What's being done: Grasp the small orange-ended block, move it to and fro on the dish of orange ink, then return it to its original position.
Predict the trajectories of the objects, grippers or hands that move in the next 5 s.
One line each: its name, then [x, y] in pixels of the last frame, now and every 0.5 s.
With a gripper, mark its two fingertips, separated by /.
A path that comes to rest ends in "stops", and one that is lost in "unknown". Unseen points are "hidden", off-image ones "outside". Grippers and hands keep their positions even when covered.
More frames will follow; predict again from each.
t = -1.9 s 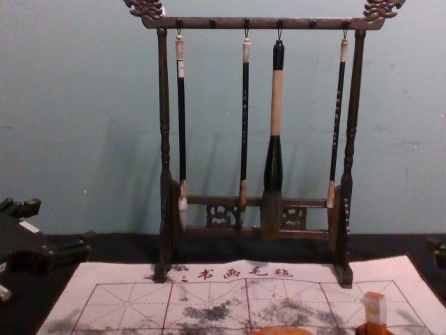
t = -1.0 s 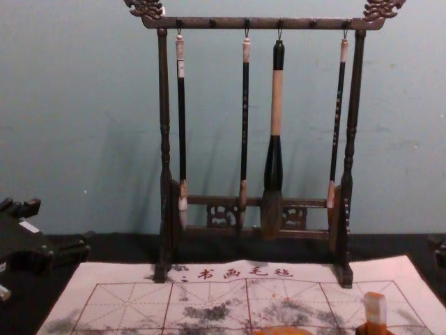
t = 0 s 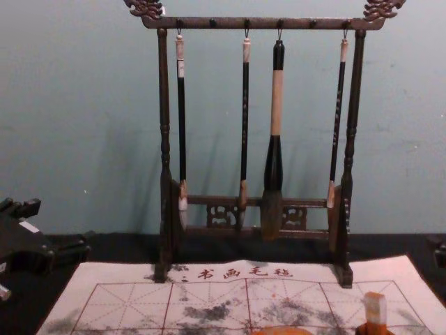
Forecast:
robot's right gripper: [433, 241]/outside [434, 239]/outside [429, 213]/outside [391, 244]/[436, 230] [367, 290]/[410, 272] [359, 309]/[401, 288] [359, 309]/[401, 287] [362, 307]/[398, 288] [372, 302]/[389, 292] [382, 298]/[386, 296] [382, 299]/[387, 296]

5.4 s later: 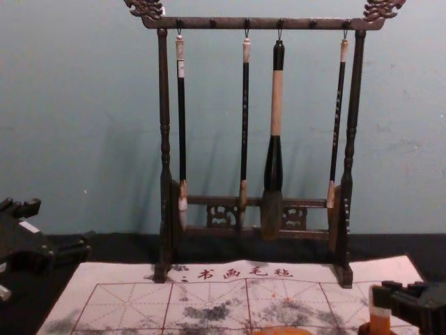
small orange-ended block: [380, 317] [384, 303] [376, 247] [320, 264] [297, 295] [279, 321] [275, 327] [278, 327] [291, 324] [297, 326] [284, 332]
robot's right gripper: [381, 293]/[385, 290] [386, 276]/[390, 273] [383, 218]/[387, 216] [326, 238]/[330, 235] [296, 278]/[300, 273] [280, 300]/[284, 295] [272, 309]/[276, 305] [276, 302]/[281, 298] [291, 297]/[295, 293] [302, 303]/[306, 299] [280, 317]/[285, 312]

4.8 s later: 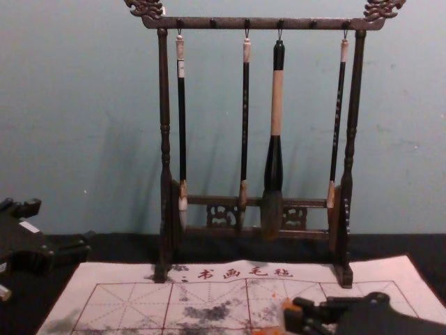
small orange-ended block: [293, 332] [270, 333] [281, 325] [291, 318] [300, 314] [307, 317] [297, 320] [277, 322] [269, 321] [276, 314] [285, 318]
robot's right gripper: [292, 313]/[297, 309] [271, 315]/[275, 310] [271, 310]/[276, 305] [284, 297]/[288, 292] [305, 289]/[309, 285] [311, 293]/[315, 289] [303, 296]/[307, 292] [279, 298]/[283, 294] [264, 300]/[269, 296] [275, 291]/[279, 287] [295, 288]/[300, 284]

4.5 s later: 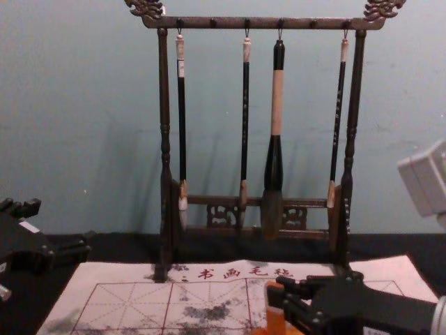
small orange-ended block: [276, 314] [285, 318] [295, 321] [279, 330] [272, 329] [280, 321] [298, 316] [306, 320] [298, 325] [310, 300] [343, 284]
robot's right gripper: [275, 291]/[279, 287] [295, 288]/[300, 284] [301, 293]/[305, 289] [277, 310]/[282, 305] [270, 307]/[274, 302] [279, 298]/[284, 294] [299, 292]/[303, 288] [309, 298]/[313, 294] [297, 305]/[301, 301] [304, 278]/[309, 274] [374, 223]/[379, 220]

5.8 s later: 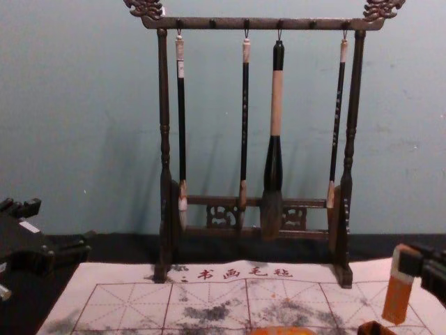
small orange-ended block: [400, 284] [399, 301] [392, 308] [384, 318] [377, 328] [376, 331] [377, 330] [379, 326] stops
robot's right gripper: [408, 255]/[413, 252] [405, 272]/[410, 269] [397, 280]/[402, 277] [388, 293]/[393, 290] [378, 306]/[383, 303] [378, 310]/[383, 306] [379, 309]/[383, 305] [373, 311]/[384, 302] [361, 318]/[390, 295] [356, 324]/[398, 291] [370, 258]/[417, 229]

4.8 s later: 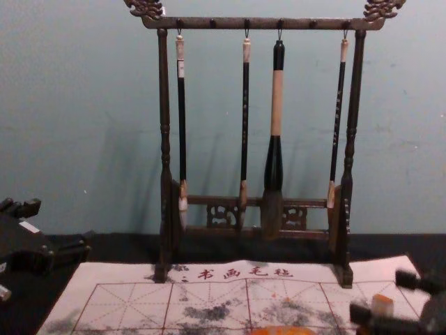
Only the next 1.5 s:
robot's right gripper: [355, 310]/[398, 276] [413, 213]/outside outside outside

